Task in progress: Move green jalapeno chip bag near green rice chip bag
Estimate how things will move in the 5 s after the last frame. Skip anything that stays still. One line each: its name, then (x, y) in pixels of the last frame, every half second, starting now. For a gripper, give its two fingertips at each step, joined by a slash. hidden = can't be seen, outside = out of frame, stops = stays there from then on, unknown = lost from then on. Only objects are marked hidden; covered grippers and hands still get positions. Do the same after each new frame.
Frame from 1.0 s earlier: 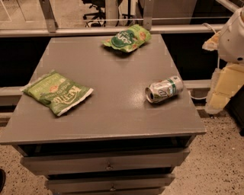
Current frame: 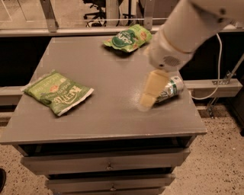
green Kettle jalapeno chip bag: (56, 93) (56, 93) (56, 93) (56, 93) (56, 93) (57, 90) (59, 83) (65, 74) (66, 74) (101, 60) (136, 45)
robot gripper: (143, 109)/(146, 53) (115, 105)/(123, 52) (85, 105)/(99, 57) (53, 104)/(72, 64) (44, 104)/(63, 70) (41, 99)/(57, 75) (49, 85)/(55, 80) (56, 75)/(60, 70) (55, 74)/(60, 70) (90, 59)/(95, 55) (125, 44)/(129, 40)

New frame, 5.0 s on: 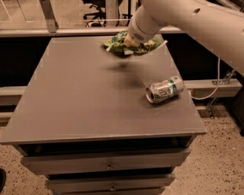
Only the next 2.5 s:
green Kettle jalapeno chip bag: (136, 45) (143, 44) (150, 43) (155, 45) (154, 51) (153, 54)
robot gripper: (125, 44)/(129, 40) (132, 43)/(135, 39) (138, 42)/(141, 38) (142, 44)/(145, 36) (139, 50)/(146, 32) (138, 54)/(146, 29)

